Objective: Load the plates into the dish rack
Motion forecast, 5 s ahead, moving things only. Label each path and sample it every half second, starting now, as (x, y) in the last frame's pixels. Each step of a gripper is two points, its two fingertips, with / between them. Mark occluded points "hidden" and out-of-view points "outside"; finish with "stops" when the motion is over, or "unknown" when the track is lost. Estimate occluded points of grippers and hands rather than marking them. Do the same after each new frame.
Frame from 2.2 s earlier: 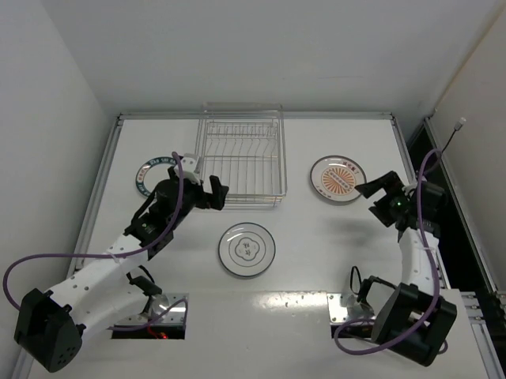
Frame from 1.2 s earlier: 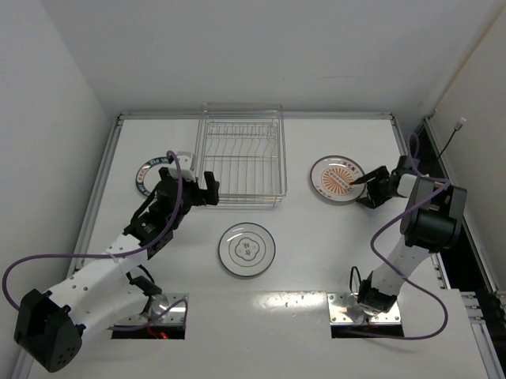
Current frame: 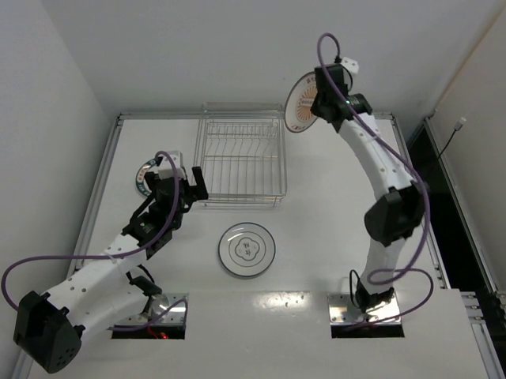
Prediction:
orange sunburst plate: (304, 102) (279, 123) (272, 128) stops
green-rimmed plate: (161, 178) (161, 178) (161, 178) (161, 178) (161, 178) (161, 178) (161, 177) (161, 167) (191, 139) (227, 134) (250, 133)
robot's left gripper: (172, 180)/(202, 178) (170, 180)/(199, 177) (168, 182)/(197, 177) (146, 183)/(173, 172) (140, 190)/(163, 177) (142, 210)/(150, 190) (154, 196)/(154, 190) (150, 185)/(150, 185) (157, 144)/(157, 144) (208, 153)/(208, 153) (223, 165)/(225, 160)
robot's right gripper: (322, 107)/(322, 107) (299, 120)/(299, 120) (277, 129)/(278, 129) (286, 136)/(301, 137) (281, 170)/(297, 170) (291, 205)/(306, 203) (301, 212)/(318, 210) (301, 210)/(319, 207) (265, 187)/(282, 182) (251, 153)/(264, 153) (263, 134)/(263, 134)

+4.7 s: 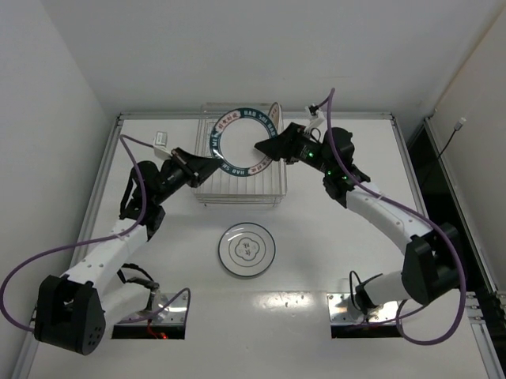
green-rimmed plate: (244, 142) (254, 126) (264, 111) (265, 119) (264, 129) (266, 132) stops
white plate with black outline pattern: (247, 249) (247, 249) (247, 249) (247, 249) (247, 249) (247, 249) (247, 249) (247, 249) (244, 247) (250, 235) (254, 141)
robot's left gripper: (222, 159)/(222, 159) (212, 164)/(222, 150) (182, 175)/(203, 164) (168, 178)/(193, 169) (169, 178)/(194, 169) (171, 182)/(195, 173) (178, 183)/(199, 174) (177, 189)/(198, 178) (175, 190)/(196, 179) (169, 183)/(191, 172) (160, 179)/(184, 168)
robot's right gripper: (257, 145)/(264, 145) (277, 125)/(277, 125) (278, 98)/(278, 98) (277, 114)/(277, 114) (268, 123)/(270, 123) (269, 117)/(288, 116) (284, 218)/(298, 220) (273, 258)/(283, 267) (261, 262)/(261, 262) (272, 264)/(272, 264) (279, 137)/(279, 137)

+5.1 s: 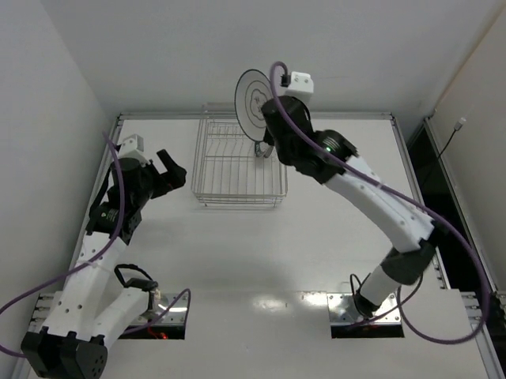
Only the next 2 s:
white plate with black outline pattern: (255, 106) (261, 100) (256, 115) (255, 117) (254, 125)
robot's left gripper: (159, 180)/(185, 170) (156, 192)/(184, 185) stops
robot's right gripper: (275, 121)/(275, 121) (274, 104)/(274, 104) (271, 119)/(271, 119) (268, 121)/(268, 121) (263, 129)/(263, 129)

